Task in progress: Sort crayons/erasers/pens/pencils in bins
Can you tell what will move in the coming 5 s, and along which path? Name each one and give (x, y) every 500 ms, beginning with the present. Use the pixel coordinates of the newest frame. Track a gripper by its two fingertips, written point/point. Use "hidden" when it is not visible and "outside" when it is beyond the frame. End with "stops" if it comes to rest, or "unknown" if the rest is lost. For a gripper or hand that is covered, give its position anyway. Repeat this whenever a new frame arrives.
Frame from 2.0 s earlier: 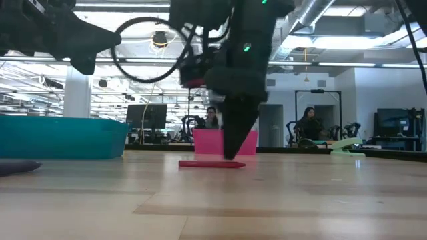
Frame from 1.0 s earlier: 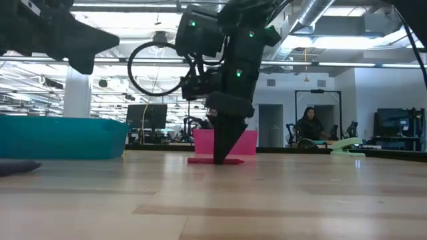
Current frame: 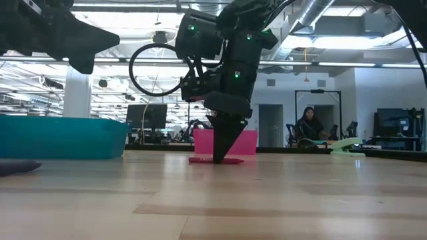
red crayon: (216, 161) (217, 160) (217, 158) (216, 151) (231, 107) (230, 121) hidden hidden hidden hidden hidden
robot's right gripper: (224, 171)/(225, 169) (224, 171)/(225, 170) (218, 164)/(218, 163) (217, 151)/(217, 151) (231, 110)/(231, 110) (232, 121)/(233, 120) (232, 137)/(233, 136) (231, 135)/(233, 133) (204, 94)/(205, 94) (221, 83)/(221, 83) (253, 87)/(253, 87)

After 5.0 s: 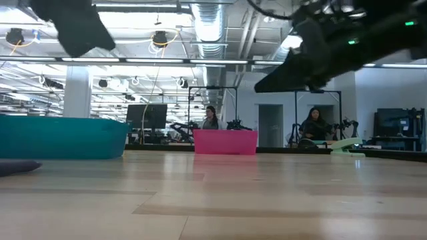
dark purple pen: (17, 167) (17, 167) (17, 167) (17, 167) (21, 167) (56, 107) (97, 68) (109, 75) hidden hidden hidden
robot's left gripper: (113, 45)/(113, 45) (48, 98)/(53, 90) (14, 129)/(29, 129) (2, 168)/(17, 167) (6, 177)/(8, 177) (72, 130)/(72, 129) (135, 44)/(136, 44) (125, 70)/(126, 70) (113, 107)/(114, 107) (114, 129)/(115, 129) (110, 134)/(111, 134)
robot's right gripper: (253, 87)/(253, 87) (253, 126)/(253, 126) (256, 123)/(256, 123) (257, 123)/(258, 123) stops

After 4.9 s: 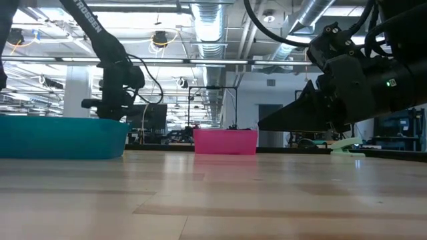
robot's left gripper: (110, 134)/(111, 134) (107, 128)/(112, 129) (115, 86)/(117, 86) (136, 54)/(136, 53) (143, 36)/(143, 35) (138, 35)/(138, 34) (136, 33)/(135, 32) (137, 33)/(137, 33) (138, 35)/(138, 34) (138, 34)/(138, 34) (138, 27)/(138, 27)
robot's right gripper: (259, 125)/(259, 125) (259, 125)/(259, 125) (260, 128)/(260, 128) (260, 128)/(260, 128) (266, 111)/(266, 111) (373, 95)/(373, 96) outside outside outside outside outside

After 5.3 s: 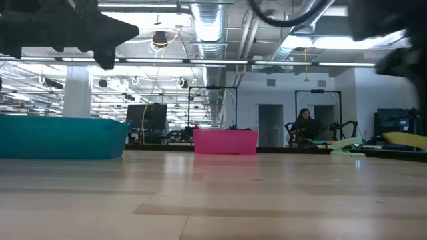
yellow eraser: (408, 140) (274, 112) (200, 86) (187, 75) (187, 75) (180, 78) (173, 81) (131, 79) (72, 69) hidden hidden
robot's left gripper: (138, 29)/(138, 29) (134, 59)/(132, 46) (138, 75)/(139, 54) (173, 67)/(177, 45) (184, 73)/(189, 56) (184, 76)/(187, 66) (177, 84)/(178, 82) (142, 79)/(142, 78) (94, 74)/(94, 74) outside outside
robot's right gripper: outside (282, 127)/(280, 123) (193, 86)/(195, 84) (189, 80)/(190, 78) (189, 79)/(190, 77) (185, 74)/(187, 72) (184, 73)/(189, 68) (218, 78)/(220, 72) (249, 126)/(249, 125) (257, 144)/(257, 144) (259, 148)/(259, 148)

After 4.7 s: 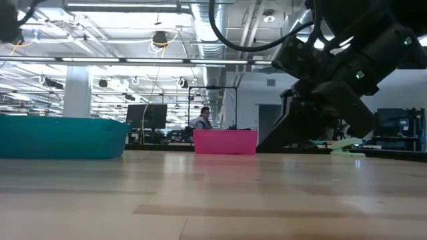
robot's left gripper: outside outside outside outside outside (133, 37)/(133, 36) (153, 38)/(153, 38) (135, 38)/(135, 38) (115, 38)/(115, 38) (117, 53)/(117, 53) (117, 50)/(117, 50)
robot's right gripper: (258, 147)/(258, 147) (259, 148)/(259, 148) (258, 148)/(258, 147) (258, 147)/(258, 147) (248, 132)/(248, 132) (246, 72)/(246, 72) (280, 56)/(280, 56) (306, 64)/(306, 64) (321, 67)/(321, 67) (327, 70)/(327, 70) (326, 71)/(326, 71)

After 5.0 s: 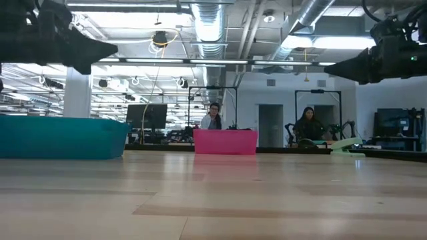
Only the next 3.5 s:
robot's left gripper: (117, 50)/(117, 50) (118, 66)/(118, 66) stops

